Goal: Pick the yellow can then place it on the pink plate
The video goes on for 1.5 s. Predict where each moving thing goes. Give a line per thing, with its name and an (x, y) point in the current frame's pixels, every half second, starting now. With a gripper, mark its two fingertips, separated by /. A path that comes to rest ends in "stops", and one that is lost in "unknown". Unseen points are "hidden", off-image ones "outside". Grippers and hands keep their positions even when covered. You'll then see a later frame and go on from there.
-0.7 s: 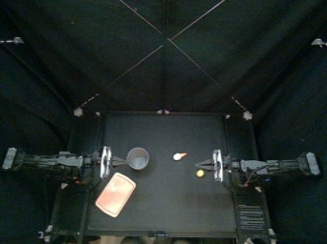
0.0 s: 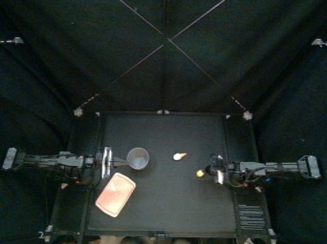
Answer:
right gripper: (206, 174)/(205, 167) (205, 174)/(202, 168) (204, 175)/(200, 168) (203, 176)/(199, 169)

